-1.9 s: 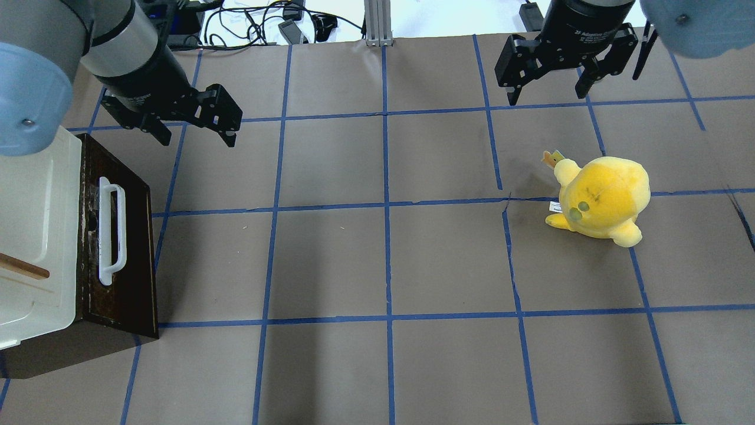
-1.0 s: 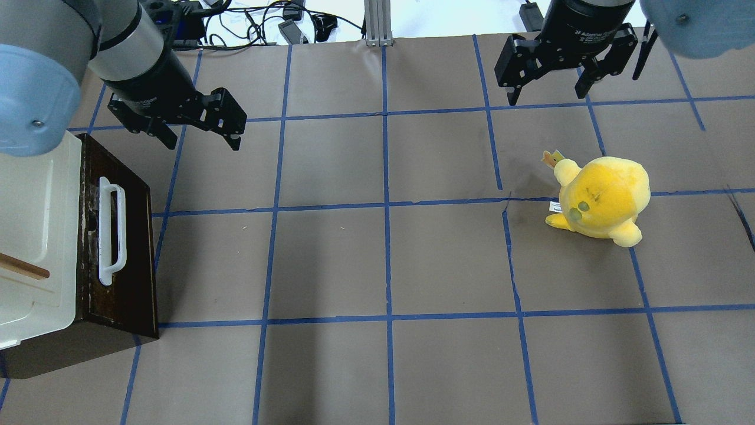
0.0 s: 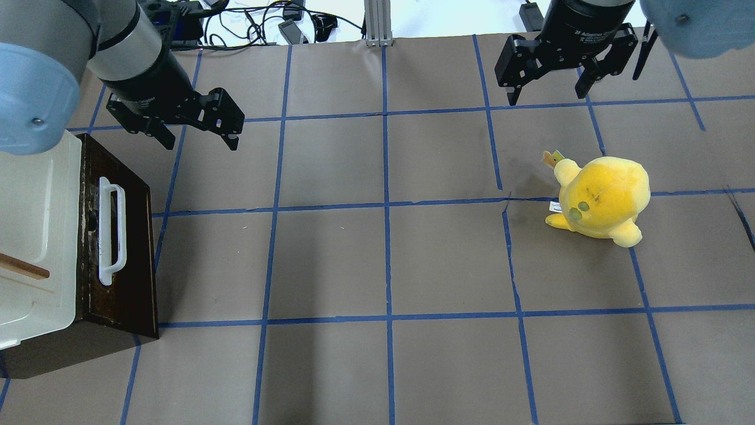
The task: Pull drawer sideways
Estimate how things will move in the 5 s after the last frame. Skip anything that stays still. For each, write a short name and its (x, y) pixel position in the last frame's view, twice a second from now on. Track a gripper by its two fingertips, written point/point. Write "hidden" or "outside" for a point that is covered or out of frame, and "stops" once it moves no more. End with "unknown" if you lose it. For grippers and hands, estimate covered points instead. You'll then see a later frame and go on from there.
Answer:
robot's left gripper: (176, 145)/(234, 145) (179, 151)/(236, 151) (183, 158)/(239, 158) (158, 154)/(217, 158) (155, 170)/(212, 173) (143, 187)/(199, 193) (139, 204)/(193, 205) (119, 211)/(173, 214) (115, 213)/(167, 218) (114, 213)/(157, 219) (111, 217)/(151, 222)

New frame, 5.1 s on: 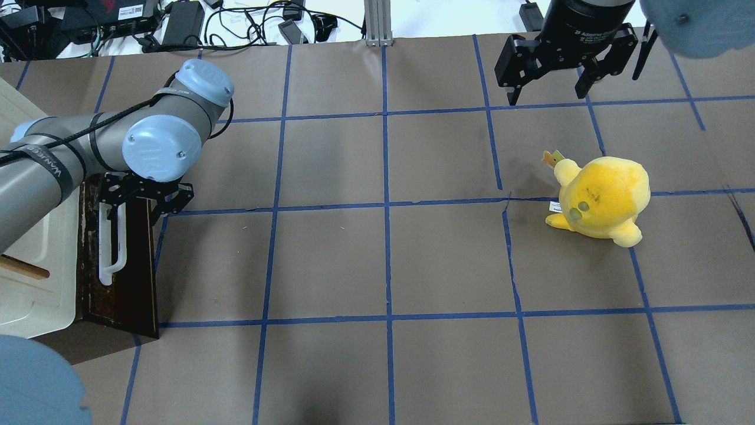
robot's left gripper: (112, 218)/(150, 223) (112, 219)/(151, 224) (114, 221)/(148, 226) (116, 226)/(144, 230) (115, 226)/(140, 229) (117, 226)/(138, 229) (113, 226)/(136, 229) (107, 228)/(129, 231) stops

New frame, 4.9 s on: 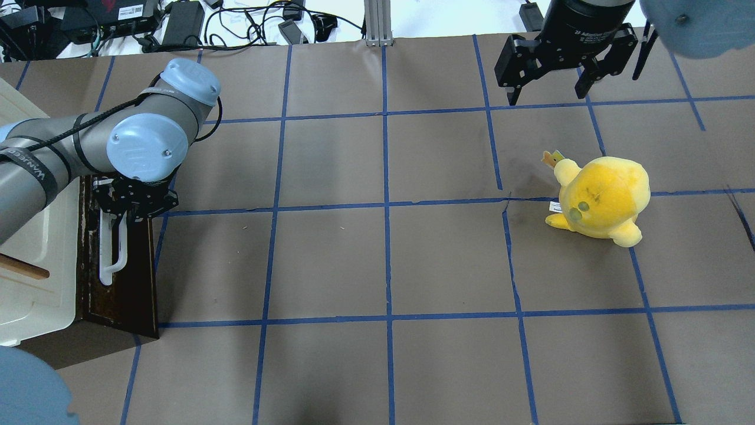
wooden drawer with white handle: (61, 240) (64, 240) (72, 238) (80, 236) (90, 234) (103, 233) (114, 232) (122, 231) (123, 231) (126, 230) (131, 229)
robot's left gripper: (116, 227)/(125, 228) (121, 227)/(130, 228) (126, 224)/(135, 225) (135, 217)/(144, 219) (147, 215)/(156, 217) (162, 214)/(171, 215) (176, 213)/(185, 215) (183, 209)/(191, 211) (184, 209)/(193, 211) (187, 208)/(195, 210) (193, 206)/(201, 208)

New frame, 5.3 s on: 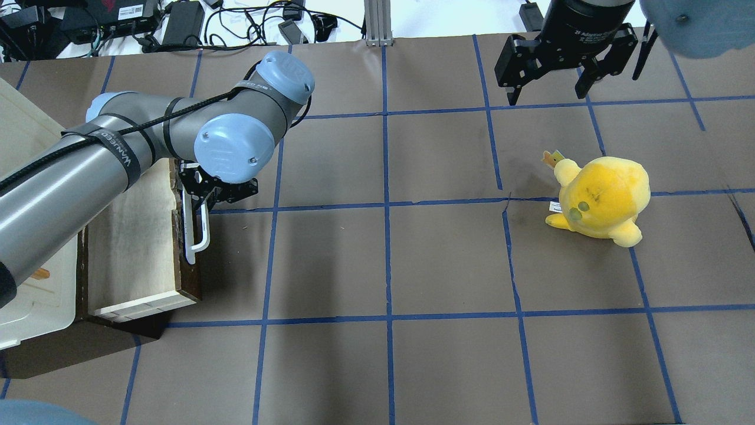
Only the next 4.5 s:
wooden drawer with white handle: (134, 229) (141, 228) (146, 228) stops
robot's left gripper: (197, 206)/(205, 208) (204, 207)/(212, 208) (211, 205)/(219, 206) (204, 202)/(226, 206) (191, 183)/(242, 193) (214, 162)/(269, 162) (230, 142)/(288, 141) (194, 131)/(253, 126) (177, 134)/(236, 131) (168, 142)/(229, 141)

